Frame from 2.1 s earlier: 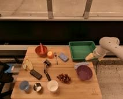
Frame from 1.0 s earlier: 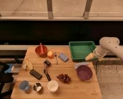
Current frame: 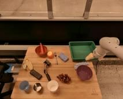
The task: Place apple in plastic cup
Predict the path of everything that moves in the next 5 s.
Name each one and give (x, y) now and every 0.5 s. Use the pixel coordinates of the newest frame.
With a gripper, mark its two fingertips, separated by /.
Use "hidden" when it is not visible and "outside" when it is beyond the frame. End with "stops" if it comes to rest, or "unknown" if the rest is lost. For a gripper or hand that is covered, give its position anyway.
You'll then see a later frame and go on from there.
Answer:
robot's right gripper: (88, 59)/(100, 59) (82, 54)/(93, 52) (70, 53)/(79, 48) (57, 55)/(65, 48) (57, 55)/(65, 48) (53, 54)/(61, 47) (48, 54)/(55, 48) (48, 55)/(54, 49) (48, 56)/(54, 50) (49, 56)/(52, 53) (51, 53)/(51, 53)

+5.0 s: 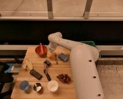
red-yellow apple: (51, 55) (50, 52) (44, 54) (39, 57) (37, 60) (34, 63) (26, 69) (22, 76) (22, 80) stops
robot's right gripper: (51, 53)/(51, 53) (51, 51)/(51, 50) (43, 55)/(43, 54) (39, 57)/(40, 56) (38, 59)/(39, 58) (34, 63)/(34, 62) (26, 69)/(26, 68) (23, 77)/(23, 76) (23, 80)/(23, 79) stops

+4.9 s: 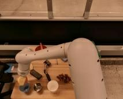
red-yellow apple: (22, 80) (22, 80) (22, 80) (22, 80) (23, 80) (23, 80) (23, 80) (23, 80) (21, 78) (18, 76) (20, 81)
blue plastic cup: (24, 87) (24, 87) (24, 87) (24, 87) (24, 87) (25, 88) (25, 88) (25, 89) (26, 89) stops
robot's right gripper: (23, 80)/(23, 79) (23, 80)/(23, 79) (23, 80)/(23, 79) (23, 80)/(23, 79) (23, 80)/(23, 79) (23, 80)/(23, 79) (23, 80)/(23, 79) (23, 80)/(23, 79) (22, 79)/(22, 78) (16, 75)/(16, 74) (19, 81)/(19, 80)

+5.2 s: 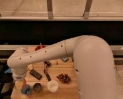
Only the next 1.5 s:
red-yellow apple: (21, 83) (23, 88) (24, 89) (25, 89)
robot's right gripper: (21, 83)/(21, 82) (22, 90)/(23, 84) (22, 96)/(25, 82) (22, 96)/(24, 81)

